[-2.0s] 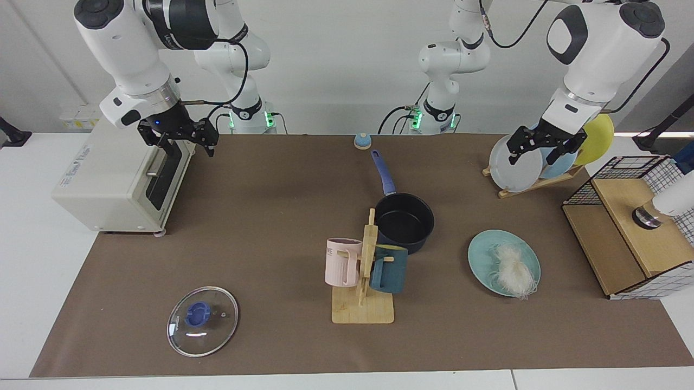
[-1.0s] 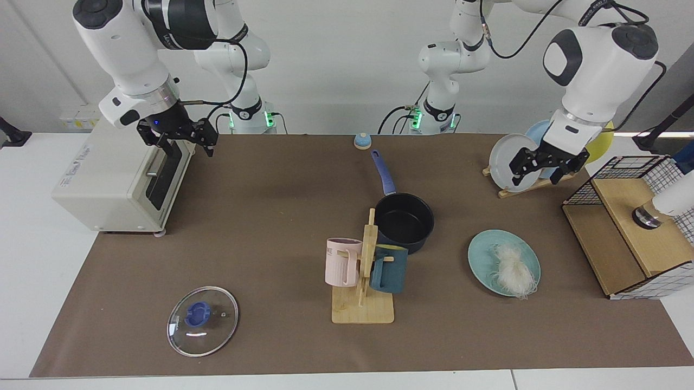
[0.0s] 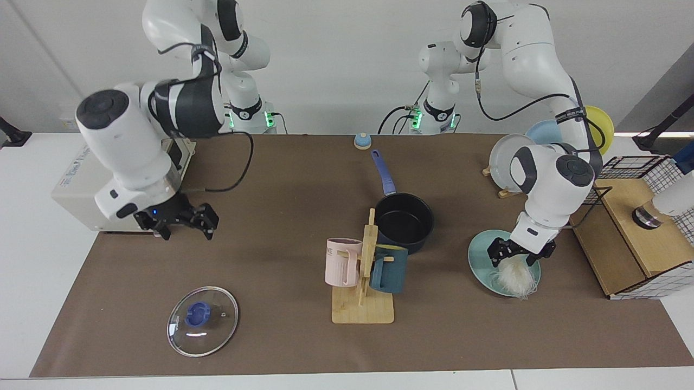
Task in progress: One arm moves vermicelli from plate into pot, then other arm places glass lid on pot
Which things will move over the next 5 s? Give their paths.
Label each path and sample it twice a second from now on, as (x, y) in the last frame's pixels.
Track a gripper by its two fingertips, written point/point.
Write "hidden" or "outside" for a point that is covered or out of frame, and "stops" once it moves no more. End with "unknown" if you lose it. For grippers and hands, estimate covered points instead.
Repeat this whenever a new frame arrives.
white vermicelli bundle: (513, 270) (515, 274) (517, 278) (506, 266) (467, 243) (424, 226) (408, 223) (407, 227) stops
glass lid with blue knob: (203, 321) (203, 321) (203, 321) (203, 321) (202, 321) (201, 321) (198, 318) (190, 263) (194, 200) (238, 176) (321, 159)
robot's left gripper: (496, 264)/(527, 263) (492, 271)/(521, 271) (501, 273)/(515, 273) (498, 261)/(513, 261) (445, 231)/(459, 230) (401, 211)/(414, 210) (398, 219)/(410, 217) (399, 226)/(414, 225) (418, 218)/(449, 213) (491, 202)/(525, 202) (518, 161)/(554, 160)
robot's right gripper: (171, 238)/(210, 238) (187, 309)/(223, 309) (183, 319)/(219, 319) (185, 318)/(221, 318) (185, 317)/(220, 317) (182, 319)/(215, 320) (186, 322)/(208, 322) (169, 268)/(195, 268) (172, 187)/(197, 187) (218, 173)/(242, 173) (308, 153)/(331, 152)

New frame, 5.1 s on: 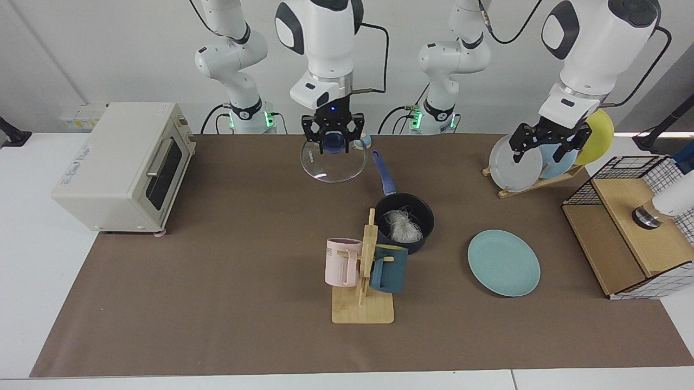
glass lid with blue knob: (334, 156) (384, 182) (400, 204) (404, 217) stops
robot's right gripper: (319, 152)/(341, 151) (376, 179)/(397, 179) (397, 206)/(417, 203) (398, 215)/(417, 210) (400, 214)/(418, 209) (398, 216)/(416, 210) (398, 216)/(416, 210) (398, 216)/(416, 210) (394, 215)/(422, 206) (374, 200)/(408, 192) (278, 165)/(318, 165)

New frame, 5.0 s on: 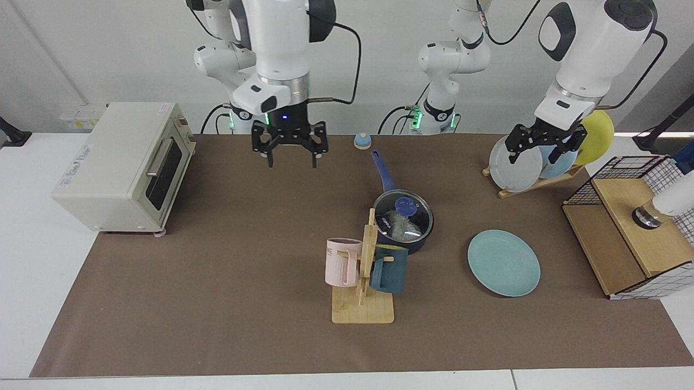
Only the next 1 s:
robot's right gripper: (272, 165)/(312, 165) (186, 164)/(224, 169) (171, 163)/(208, 168)

